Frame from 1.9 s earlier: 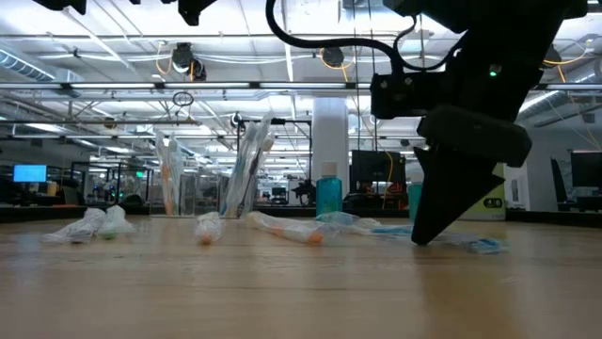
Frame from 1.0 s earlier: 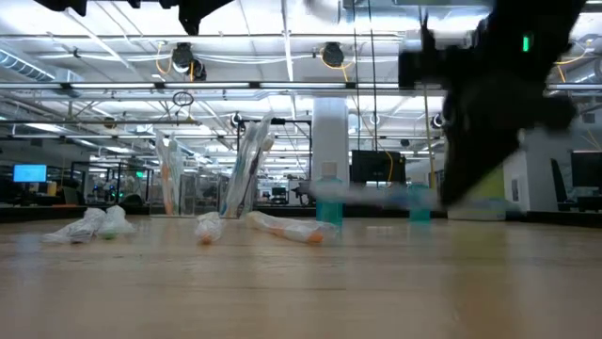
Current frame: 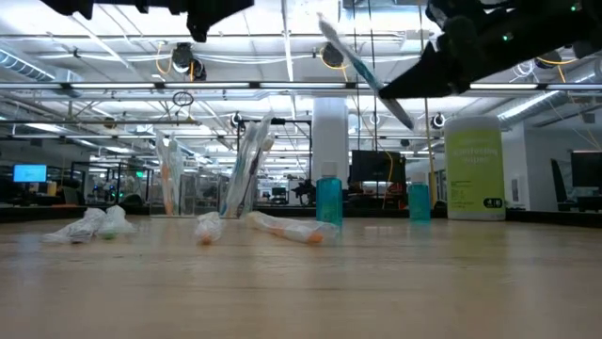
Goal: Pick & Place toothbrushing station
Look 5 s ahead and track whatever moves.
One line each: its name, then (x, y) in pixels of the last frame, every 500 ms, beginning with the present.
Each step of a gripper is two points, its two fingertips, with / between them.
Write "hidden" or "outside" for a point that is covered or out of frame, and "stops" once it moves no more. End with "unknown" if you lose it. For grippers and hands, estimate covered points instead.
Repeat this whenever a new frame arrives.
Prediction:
wrapped blue toothbrush: (365, 73) (350, 47) (347, 49) (347, 49) (347, 52) (348, 54) (298, 55) (210, 57) (171, 110) (164, 150) (162, 160)
robot's left gripper: outside (257, 11)/outside (285, 21)/(291, 2) (314, 11)/outside (329, 7)/outside outside (303, 7)/(303, 7) (213, 11)/(213, 11) (169, 68)/(169, 68) (166, 100)/(166, 99) (169, 123)/(170, 123)
robot's right gripper: (381, 94)/(382, 94) (360, 67)/(360, 68) (357, 73)/(357, 73) (357, 72)/(357, 72) (357, 75)/(357, 76) (357, 75)/(357, 76) (364, 72)/(363, 77) (385, 58)/(383, 66) stops

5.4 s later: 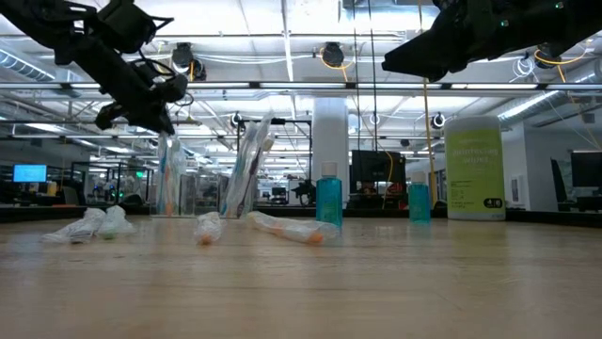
robot's left gripper: (172, 134)/(172, 134) (173, 140)/(179, 137) (165, 120)/(180, 113) (162, 107)/(177, 99) (192, 72)/(201, 61) (198, 51)/(201, 35) (191, 71)/(191, 53) (188, 81)/(186, 64) stops
robot's right gripper: (385, 57)/(383, 65) (385, 58)/(383, 65) (385, 58)/(383, 66) (385, 59)/(383, 66) (387, 65)/(385, 72) (401, 116)/(403, 116) (404, 123)/(407, 123) (417, 129)/(420, 130) (431, 174)/(437, 173) (438, 190)/(445, 189) (433, 202)/(441, 200)

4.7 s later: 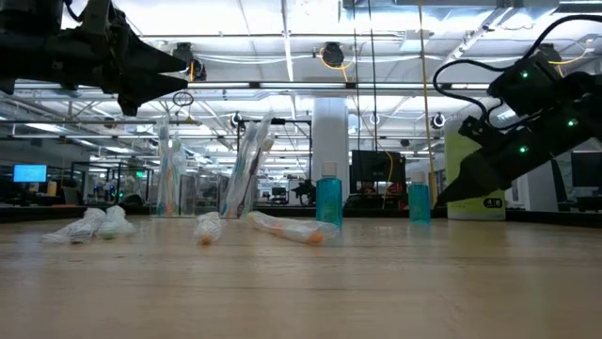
small blue mouthwash bottle: (419, 199) (419, 199) (418, 199) (414, 194) (393, 163) (371, 126) (367, 121) (365, 120) (365, 122) (366, 126) (372, 124)
robot's left gripper: (188, 82)/(186, 65) (188, 82)/(186, 65) (188, 82)/(186, 65) (188, 82)/(186, 65) (192, 71)/(190, 52) (278, 59)/(284, 45) (352, 75)/(360, 60) (364, 92)/(373, 79) (351, 89)/(354, 74) (354, 100)/(358, 90) (365, 83)/(366, 66)
robot's right gripper: (439, 201)/(447, 198) (427, 206)/(436, 204) (405, 211)/(414, 209) (405, 211)/(410, 210) (380, 173)/(381, 174) (351, 133)/(351, 135) (348, 126)/(347, 129) (349, 130)/(348, 132) (349, 131)/(348, 133) (351, 136)/(350, 139) (356, 137)/(353, 140)

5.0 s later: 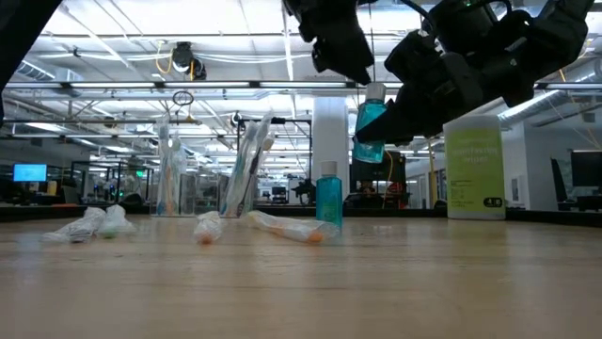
small blue mouthwash bottle: (372, 124) (367, 121) (366, 122) (362, 112) (358, 101) (358, 98) (349, 95) (300, 70) (252, 44) (222, 105) (209, 144)
robot's left gripper: (365, 83)/(366, 66) (371, 87)/(373, 73) (384, 87)/(388, 74) (368, 73)/(373, 57) (366, 77)/(372, 61) (371, 73)/(375, 57) (372, 69)/(374, 62) (338, 26)/(339, 19) (261, 22)/(264, 19) (227, 85)/(231, 83) (202, 134)/(207, 132)
robot's right gripper: (356, 137)/(353, 140) (355, 136)/(352, 139) (349, 133)/(348, 134) (346, 125)/(345, 127) (340, 107)/(339, 109) (340, 106)/(338, 108) (340, 107)/(339, 109) (341, 108)/(339, 113) (358, 104)/(354, 114) (381, 84)/(377, 93) (380, 85)/(377, 94)

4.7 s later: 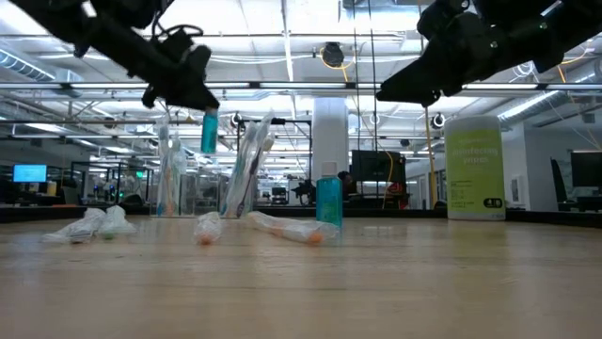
small blue mouthwash bottle: (210, 130) (208, 154) (206, 178) (206, 187) (207, 192) stops
robot's left gripper: (213, 108)/(218, 106) (200, 139)/(205, 137) (210, 155)/(215, 154) (212, 171)/(217, 171) (210, 173)/(221, 171) (212, 148)/(224, 144) (211, 97)/(222, 91) (202, 69)/(214, 64) (201, 67)/(214, 59) (196, 74)/(209, 67) (197, 74)/(210, 66)
robot's right gripper: (381, 85)/(377, 95) (379, 84)/(376, 92) (379, 82)/(375, 90) (379, 82)/(375, 91) (380, 84)/(376, 93) (380, 85)/(376, 93) (376, 75)/(373, 86) (337, 126)/(338, 133) (296, 227)/(307, 225) (282, 192)/(297, 197) (276, 230)/(291, 230)

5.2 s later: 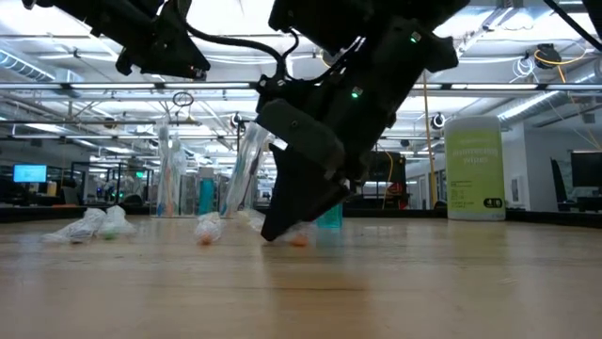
wrapped orange toothbrush with yellow bristles: (278, 229) (284, 228) (317, 225) (319, 153) (321, 82) (321, 38) (320, 38) (287, 36) (217, 64) (189, 95) (174, 121)
wrapped orange toothbrush: (208, 229) (200, 229) (150, 231) stops
robot's left gripper: (197, 74)/(210, 66) (197, 74)/(210, 65) (197, 72)/(211, 63) (217, 35)/(223, 19) (259, 1)/outside outside outside outside (205, 24)/(206, 23) (177, 54)/(178, 53) (170, 74)/(171, 74)
robot's right gripper: (294, 259)/(307, 253) (357, 270)/(359, 266) (350, 225)/(350, 224) (335, 81)/(336, 81) (336, 56)/(336, 57) (334, 59)/(334, 59) (333, 59)/(333, 60) (344, 57)/(343, 64) (379, 72)/(378, 77) (388, 87)/(389, 92) (387, 86)/(389, 90)

